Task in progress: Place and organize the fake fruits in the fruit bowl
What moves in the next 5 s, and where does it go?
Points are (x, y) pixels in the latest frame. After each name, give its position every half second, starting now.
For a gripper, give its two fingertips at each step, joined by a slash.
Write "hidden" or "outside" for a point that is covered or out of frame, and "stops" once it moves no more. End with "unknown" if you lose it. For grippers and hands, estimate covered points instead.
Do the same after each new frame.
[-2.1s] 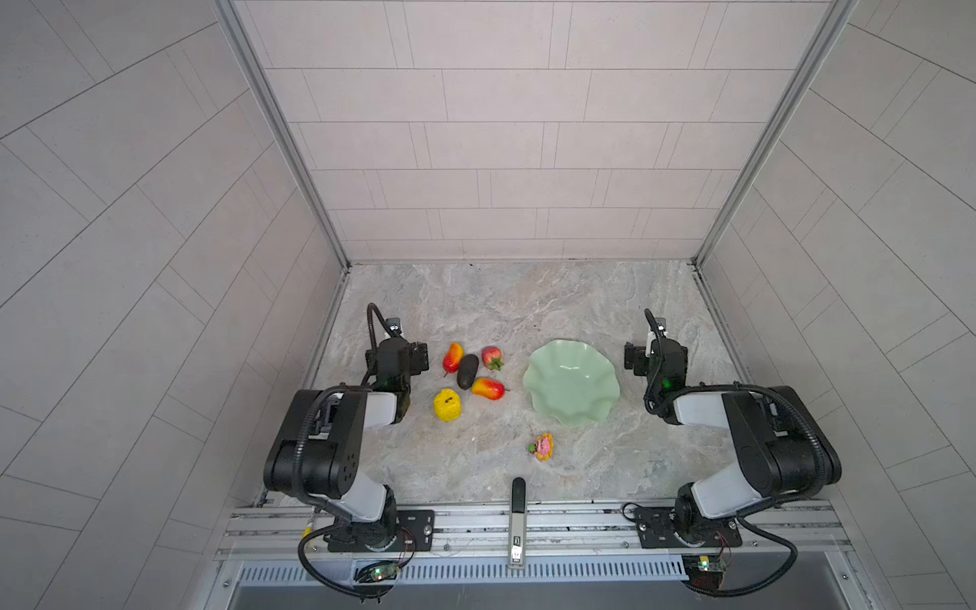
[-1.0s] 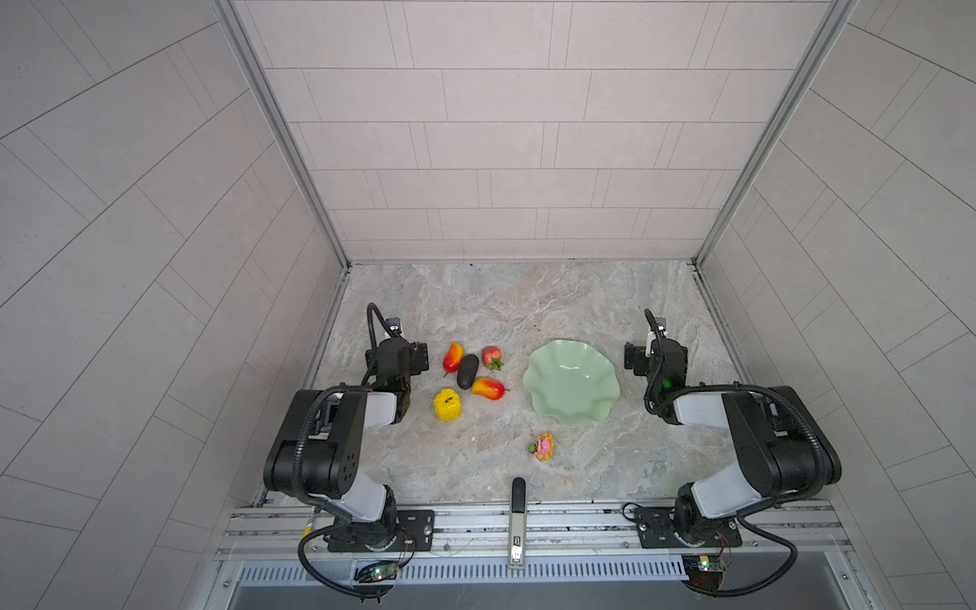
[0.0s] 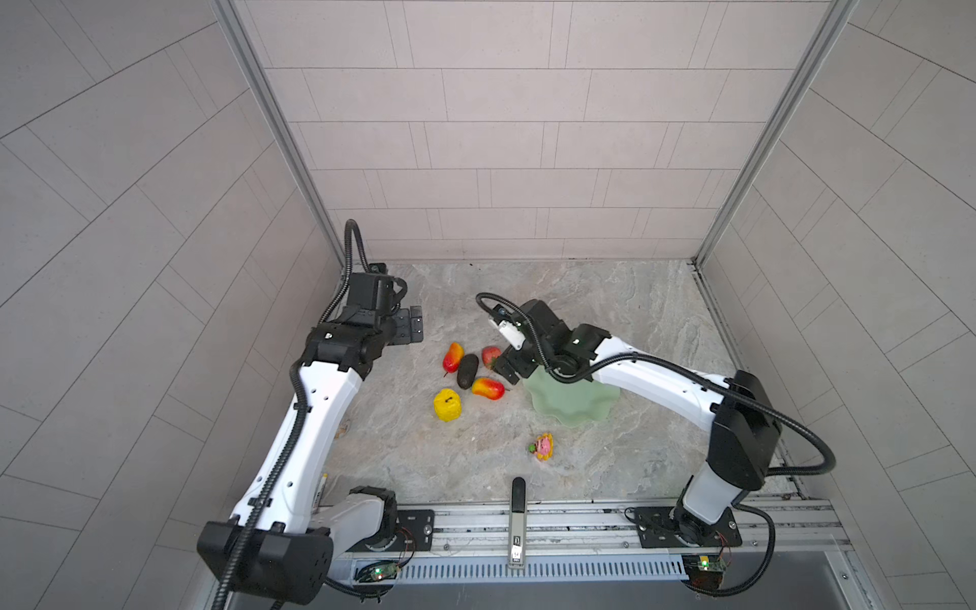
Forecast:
red-orange mango: (488, 389) (488, 389) (487, 384) (509, 364) (570, 366) hidden hidden (566, 373) (578, 395) stops
right gripper: (494, 364)/(511, 381) (483, 383)/(494, 403) (488, 375)/(488, 393) (509, 357)/(513, 375) (565, 358)/(572, 378) (562, 362)/(571, 381) (551, 363)/(563, 381) (529, 359)/(544, 376) (515, 366)/(531, 383) (474, 359)/(488, 377) (478, 353)/(491, 371)

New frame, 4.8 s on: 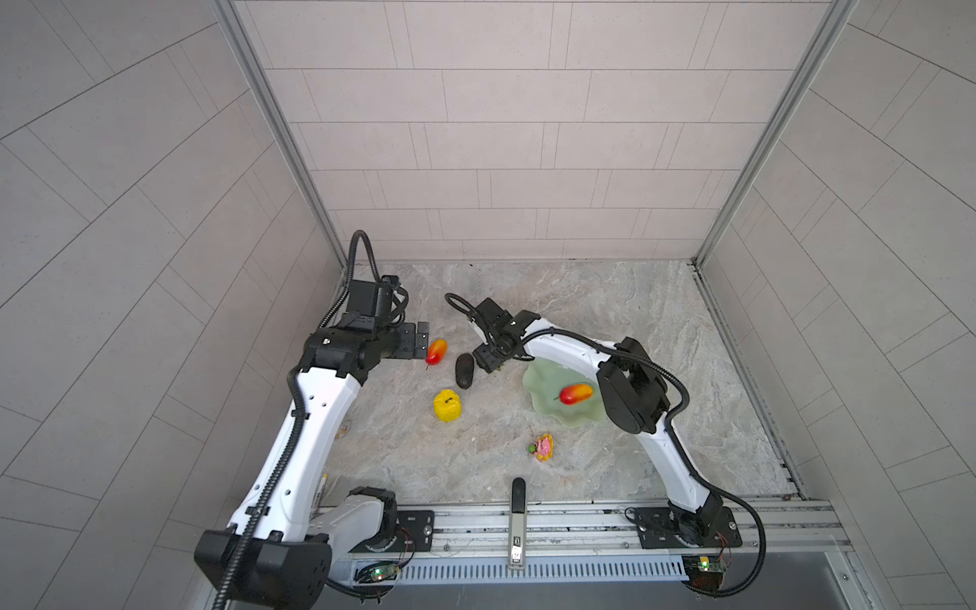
dark avocado: (465, 371) (465, 371) (465, 371) (465, 371) (465, 371) (465, 371) (465, 371) (469, 369) (524, 342) (579, 356) (587, 372)
right gripper: (476, 354)/(490, 371) (482, 352)/(494, 371) (531, 353)/(543, 372) (554, 357)/(566, 375) (549, 361)/(563, 380) (478, 358)/(493, 376) (455, 362)/(470, 381) (460, 366)/(474, 383) (515, 338)/(529, 359) (570, 354)/(584, 370) (577, 368)/(594, 379)

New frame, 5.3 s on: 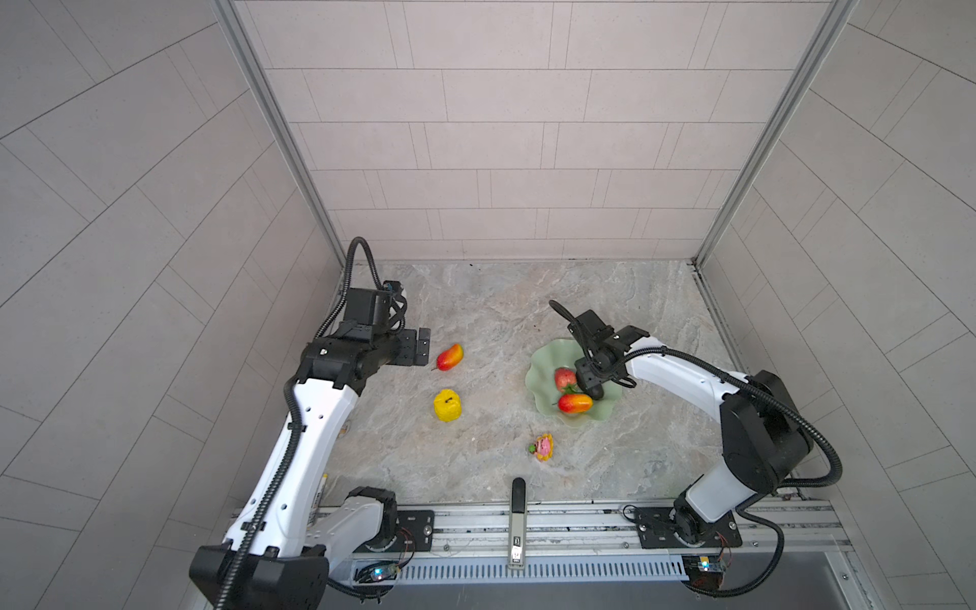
red-orange mango: (450, 357) (450, 357) (450, 357) (450, 357) (451, 357) (453, 358) (534, 323) (565, 346) (573, 367) hidden hidden
right gripper: (580, 377)/(598, 384) (557, 352)/(570, 369) (460, 344)/(473, 361) (435, 348)/(447, 363) (438, 349)/(450, 365) (444, 349)/(454, 366) (526, 313)/(537, 332) (557, 338)/(572, 352) (566, 360)/(584, 369) (521, 372)/(540, 383) (466, 397)/(483, 412)

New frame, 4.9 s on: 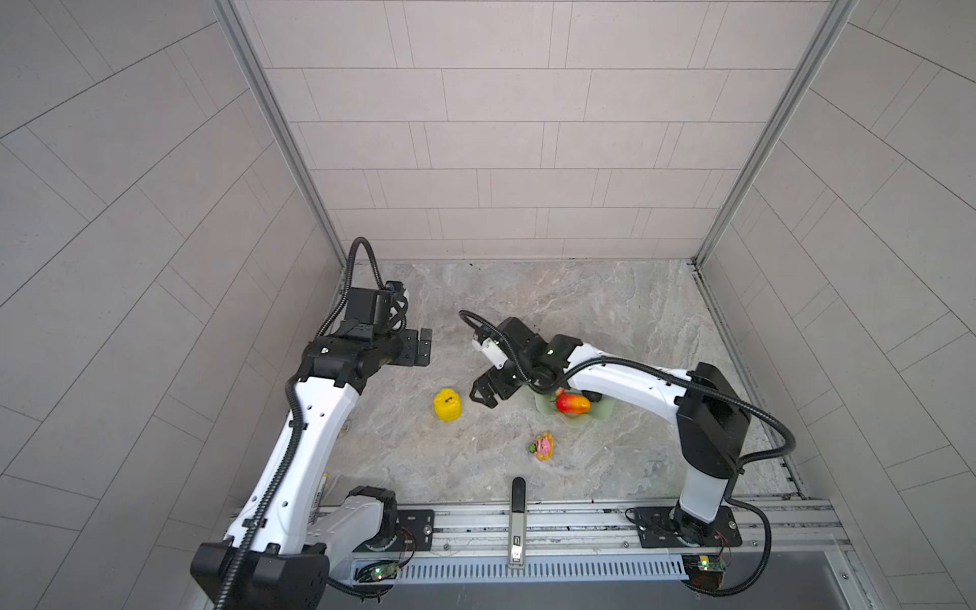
round yellow fruit: (447, 404) (469, 389) (505, 363) (539, 340) (549, 352) stops
left gripper: (430, 335)/(429, 360) (430, 335)/(428, 360) (429, 335)/(428, 360) (429, 335)/(427, 360) (430, 335)/(429, 360) (430, 335)/(429, 360) (428, 334)/(428, 357) (422, 354)/(424, 375) stops
right gripper: (473, 392)/(491, 406) (469, 390)/(485, 408) (499, 361)/(515, 379) (527, 335)/(544, 353) (536, 349)/(552, 364) (535, 350)/(551, 367) (573, 338)/(582, 358) (639, 356)/(639, 376) (636, 351)/(636, 370) (633, 345)/(633, 363) (631, 345)/(631, 363)

